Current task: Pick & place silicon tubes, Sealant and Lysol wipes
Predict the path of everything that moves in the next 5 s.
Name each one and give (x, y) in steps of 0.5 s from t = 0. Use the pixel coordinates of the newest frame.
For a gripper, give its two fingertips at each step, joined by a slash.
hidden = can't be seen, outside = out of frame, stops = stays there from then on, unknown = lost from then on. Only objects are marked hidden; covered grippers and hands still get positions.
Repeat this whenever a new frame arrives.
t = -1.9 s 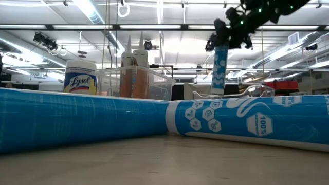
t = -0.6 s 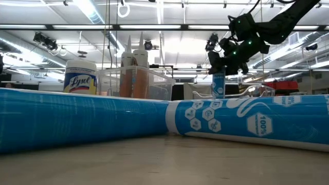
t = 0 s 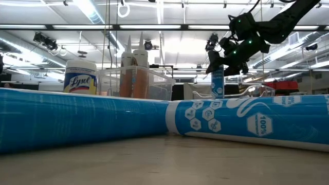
blue and white silicone sealant tube: (76, 119) (76, 119) (76, 119) (76, 119) (76, 119) (76, 119) (76, 119) (76, 119) (76, 119) (88, 103) (130, 55)
blue and white silicone sealant tube: (258, 121) (258, 121) (258, 121) (258, 121) (258, 121) (258, 121) (258, 121) (258, 121) (258, 121) (267, 121) (293, 121)
robot's left gripper: outside outside outside (137, 16)/outside (92, 43)/(113, 9) (68, 83)/(94, 59) (71, 84)/(96, 55) (59, 115)/(90, 84) (34, 144)/(55, 131) (45, 135)/(59, 122) (106, 81)/(120, 67)
robot's right gripper: (206, 72)/(219, 76) (214, 32)/(224, 45) (239, 13)/(241, 37) (241, 8)/(243, 34) (234, 12)/(239, 39) (226, 12)/(231, 41) (226, 12)/(231, 41) (225, 11)/(230, 40) (224, 11)/(230, 39) stops

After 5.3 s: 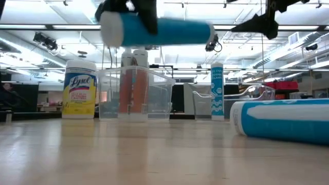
blue and white silicone sealant tube: (156, 31) (158, 1) hidden hidden hidden hidden hidden hidden hidden (214, 2) (229, 5)
blue and white silicone sealant tube: (297, 121) (303, 120) (307, 119) (311, 118) (314, 118) (317, 117) (320, 117) (323, 117) stops
robot's left gripper: (139, 47)/(152, 37) outside outside outside outside outside outside outside outside outside outside
robot's right gripper: (227, 3)/(231, 31) outside outside outside outside outside outside outside outside outside outside

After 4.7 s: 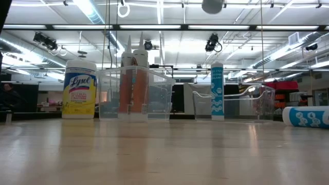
blue and white silicone sealant tube: (214, 2) (239, 6) (246, 16) (252, 28) (248, 53) (242, 72) (235, 75) (229, 79) (226, 83) (224, 85) (227, 87)
robot's right gripper: outside outside outside (240, 8)/(245, 15) (236, 35)/(243, 39) (228, 54)/(236, 57) (219, 53)/(227, 57) (213, 60)/(221, 63) (212, 63)/(219, 66) (210, 68)/(217, 70) (207, 69)/(217, 72)

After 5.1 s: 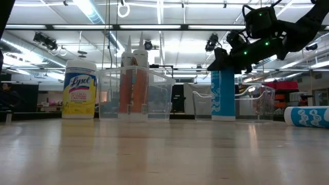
blue and white silicone sealant tube: (324, 117) (324, 117) (324, 117) (324, 117) (324, 117) (324, 117) (324, 117) (321, 117) (317, 117) (314, 92) (297, 22)
robot's right gripper: (207, 69)/(217, 72) (211, 63)/(222, 65) (233, 22)/(241, 30) (281, 38)/(287, 50) (284, 66)/(293, 79) (304, 76)/(310, 83) (303, 87)/(310, 88) (312, 108)/(320, 105) (310, 127)/(316, 121) (313, 112)/(317, 112) (267, 7)/(270, 22)

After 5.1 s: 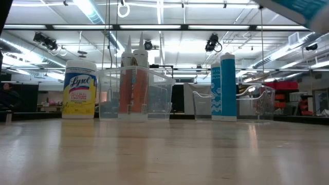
robot's right gripper: outside/(261, 9) outside outside outside outside outside outside outside outside outside outside

